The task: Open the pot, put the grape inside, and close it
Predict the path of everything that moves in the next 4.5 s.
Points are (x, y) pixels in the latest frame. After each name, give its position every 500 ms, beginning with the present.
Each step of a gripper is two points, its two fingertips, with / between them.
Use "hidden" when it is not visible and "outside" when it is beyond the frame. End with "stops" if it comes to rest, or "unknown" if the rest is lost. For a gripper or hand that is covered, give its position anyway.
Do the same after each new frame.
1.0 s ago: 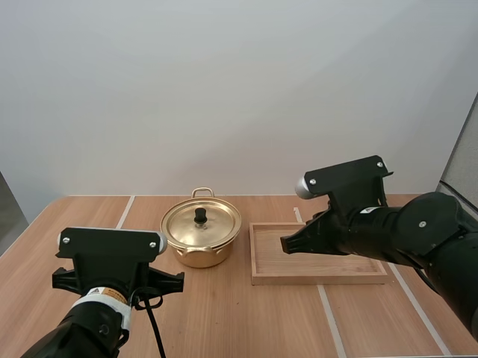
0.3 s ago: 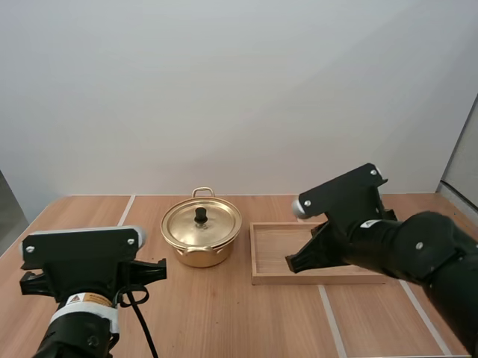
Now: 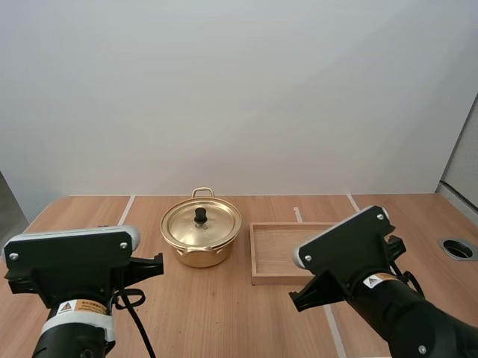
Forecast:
robot's left gripper: (104, 232)/(105, 232) (116, 223)/(116, 223) (134, 211)/(134, 211) (134, 219)/(134, 218) (146, 254)/(146, 254) (137, 255)/(137, 255) stops
robot's right gripper: (322, 251)/(323, 251) (328, 243)/(328, 243) (343, 245)/(343, 245) (341, 265)/(341, 265) stops

